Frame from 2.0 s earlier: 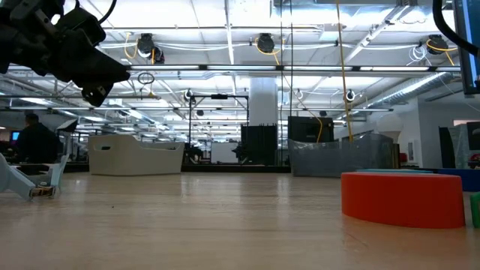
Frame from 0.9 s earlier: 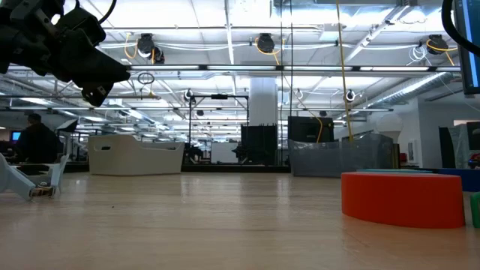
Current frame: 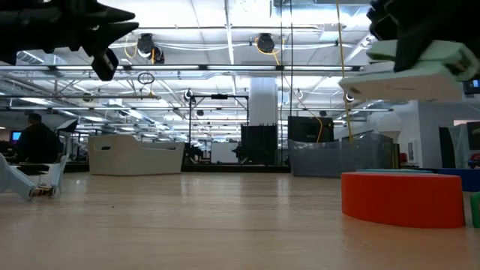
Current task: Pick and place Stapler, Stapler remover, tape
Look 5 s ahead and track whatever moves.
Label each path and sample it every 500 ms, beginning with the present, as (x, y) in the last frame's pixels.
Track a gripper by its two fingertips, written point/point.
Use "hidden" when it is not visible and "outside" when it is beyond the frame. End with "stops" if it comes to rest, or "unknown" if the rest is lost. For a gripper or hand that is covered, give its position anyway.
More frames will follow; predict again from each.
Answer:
mint green stapler: (409, 72) (353, 82) (347, 85) (351, 87) (357, 86) (358, 82) (343, 77) (331, 73) (331, 74) (328, 76) (321, 76)
robot's left gripper: (138, 22)/(135, 15) (145, 22)/(143, 14) (198, 2)/outside (251, 22)/(251, 10) (279, 40)/(280, 17) (286, 55)/(288, 36) (286, 55)/(289, 39) (287, 53)/(289, 35) stops
robot's right gripper: (402, 76)/(417, 91) (354, 87)/(361, 100) (333, 87)/(337, 99) (351, 102)/(350, 111) (373, 99)/(367, 104) (378, 98)/(370, 102) (357, 92)/(351, 96) (348, 91)/(342, 96) (349, 91)/(344, 97) (344, 98)/(339, 102) (336, 96)/(332, 101)

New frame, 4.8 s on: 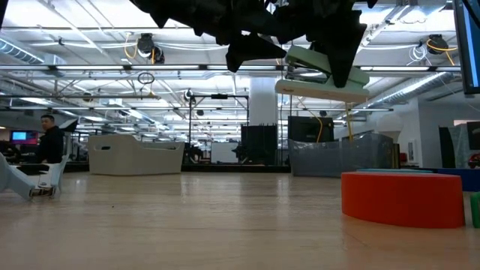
mint green stapler: (323, 76) (317, 75) (317, 83) (306, 76) (297, 69) (294, 65) (289, 69) (284, 76) (262, 102) (246, 121) (222, 116)
robot's left gripper: (286, 53)/(290, 33) (285, 58)/(289, 34) (265, 88)/(269, 69) (269, 84)/(274, 63) (272, 68)/(274, 42) (279, 53)/(282, 26) (279, 49)/(280, 33) (275, 53)/(276, 40) (256, 82)/(258, 73) (243, 99)/(245, 93) (236, 89)/(240, 83)
robot's right gripper: (338, 98)/(334, 102) (331, 96)/(328, 101) (329, 97)/(326, 102) (312, 85)/(310, 91) (314, 86)/(312, 92) (308, 82)/(306, 89) (306, 83)/(304, 90) (307, 82)/(305, 91) (319, 79)/(315, 92) (334, 65)/(331, 74) (359, 68)/(361, 81)

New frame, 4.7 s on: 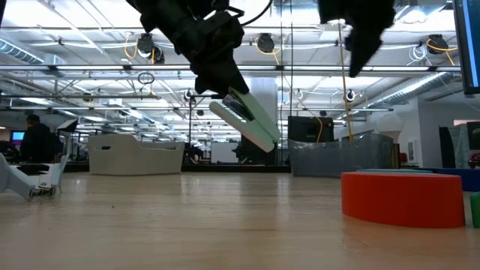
mint green stapler: (247, 119) (205, 114) (163, 109) (152, 123) (155, 137) (156, 147) (157, 153) (157, 157) stops
robot's left gripper: (243, 98)/(246, 91) (217, 87)/(222, 83) (161, 90)/(168, 88) (151, 104)/(158, 103) (152, 119)/(160, 119) (156, 131)/(163, 131) (155, 141)/(163, 142) (154, 147)/(163, 149) (163, 108)/(173, 107) (188, 46)/(192, 32) (204, 33)/(207, 13)
robot's right gripper: (357, 68)/(355, 77) (356, 59)/(358, 76) (356, 51)/(357, 70) (351, 45)/(353, 65) (351, 45)/(353, 65) (351, 45)/(353, 65) (351, 44)/(354, 65) (351, 44)/(353, 64) (350, 43)/(352, 63) (353, 37)/(353, 57) (375, 32)/(372, 50)

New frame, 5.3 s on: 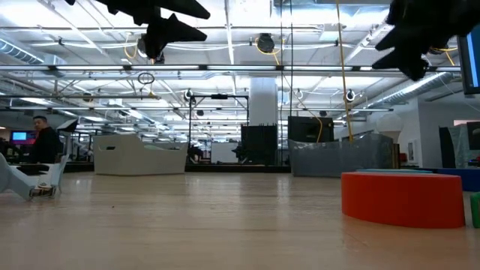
robot's left gripper: (207, 36)/(210, 16) (207, 37)/(209, 17) (207, 37)/(209, 17) (206, 39)/(209, 20) (201, 49)/(204, 32) (201, 47)/(204, 29) (199, 51)/(202, 33) stops
robot's right gripper: (377, 52)/(374, 69) (382, 74)/(379, 93) (400, 104)/(394, 123) (456, 101)/(448, 121) (409, 72)/(407, 87) (386, 59)/(382, 71) (424, 102)/(421, 109) (457, 107)/(457, 115) (465, 117)/(466, 124) (462, 117)/(464, 131) (466, 143)/(465, 149)

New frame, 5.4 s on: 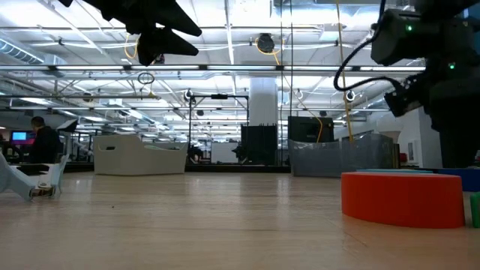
dark blue tape roll: (456, 180) (456, 180) (418, 133) (379, 86) (341, 39) (319, 31) (296, 22) (289, 22) (288, 20) stops
robot's left gripper: (199, 52)/(201, 34) (199, 52)/(201, 34) (199, 52)/(201, 34) (199, 52)/(201, 34) (205, 38)/(209, 17) (239, 2)/outside (266, 3)/outside (281, 15)/outside (279, 28)/outside (282, 22)/outside (283, 8)/(284, 4)
robot's right gripper: (467, 166)/(466, 166) outside outside outside (333, 57)/(333, 60) (287, 35)/(288, 39) (280, 32)/(280, 36) (280, 37)/(281, 41) (279, 31)/(280, 35) stops

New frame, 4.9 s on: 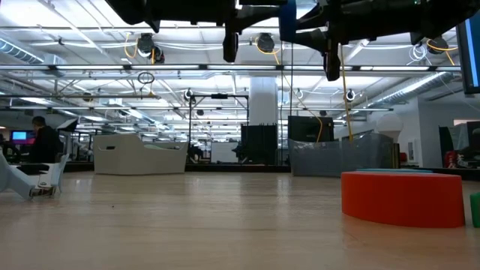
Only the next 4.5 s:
dark blue tape roll: (288, 19) (281, 19) (198, 41) (74, 48) hidden hidden hidden hidden hidden hidden
robot's left gripper: (283, 8)/(284, 4) (277, 12)/(277, 9) (202, 38)/(203, 35) (90, 41)/(91, 38) outside outside outside outside outside outside
robot's right gripper: (280, 33)/(280, 37) (280, 27)/(281, 35) (294, 21)/(293, 33) (301, 23)/(300, 34) (302, 25)/(302, 34) stops

